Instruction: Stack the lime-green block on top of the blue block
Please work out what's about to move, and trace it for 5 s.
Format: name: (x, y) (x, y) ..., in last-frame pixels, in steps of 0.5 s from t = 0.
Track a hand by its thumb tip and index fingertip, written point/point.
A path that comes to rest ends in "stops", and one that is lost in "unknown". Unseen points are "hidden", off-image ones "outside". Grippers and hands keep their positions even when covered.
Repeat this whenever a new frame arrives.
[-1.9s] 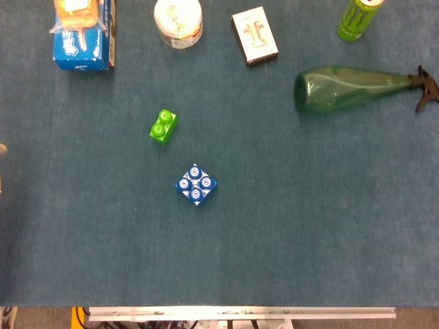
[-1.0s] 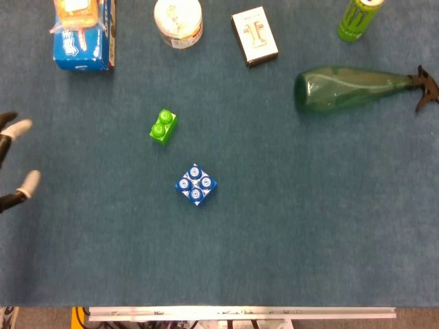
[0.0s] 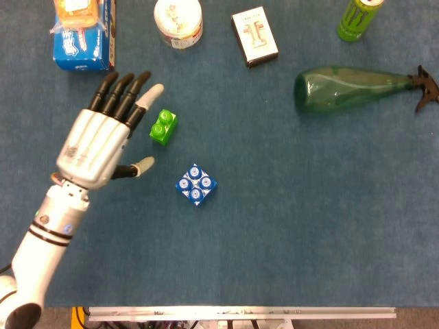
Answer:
lime-green block: (163, 127) (163, 127) hidden hidden hidden hidden hidden (159, 124) (154, 123) stops
five-fingered robot hand: (152, 160)/(162, 87) (174, 155)/(188, 86) (187, 151)/(206, 87) (198, 152)/(222, 92) (196, 148)/(222, 89) (185, 140)/(209, 81) (178, 140)/(202, 83) (162, 137)/(183, 79) (148, 133)/(169, 73) (149, 137)/(165, 85) (155, 136)/(164, 101)

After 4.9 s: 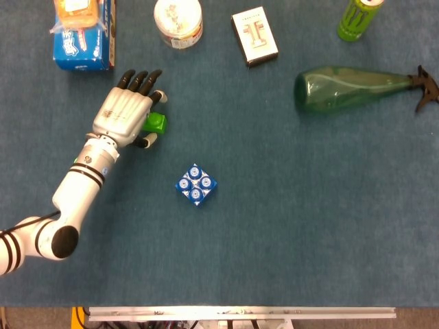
lime-green block: (152, 122) (152, 122) (150, 123) (148, 122) (149, 131) (150, 152) (157, 179) (162, 192) (168, 194) (173, 195) (177, 193)
five-fingered robot hand: (156, 136)/(165, 99) (154, 136)/(161, 106) (149, 133)/(152, 110) (148, 131)/(150, 109) (149, 140)/(151, 118) (148, 162)/(152, 139) (153, 189)/(160, 168) (157, 201)/(168, 181) (162, 204)/(175, 184) (168, 205)/(182, 185) (173, 203)/(186, 183)

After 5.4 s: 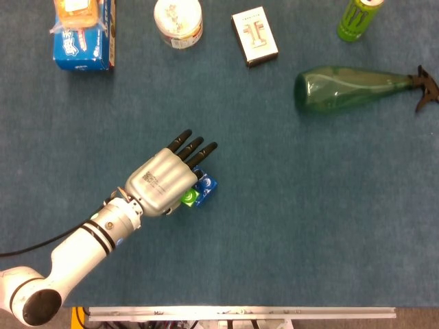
five-fingered robot hand: (178, 204)/(191, 184) (182, 202)/(195, 181) (182, 200)/(197, 180) (183, 200)/(197, 180) (184, 202)/(198, 180) (185, 202)/(200, 179) (184, 201)/(206, 174) (181, 200)/(205, 169) (179, 199)/(198, 173) (180, 200)/(194, 179) (183, 202)/(198, 181)

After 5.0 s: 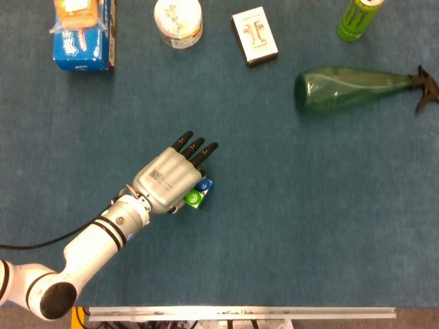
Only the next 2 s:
five-fingered robot hand: (183, 202)/(198, 181) (179, 199)/(209, 160) (149, 192)/(180, 146) (85, 185)/(101, 143) (36, 182)/(40, 146)

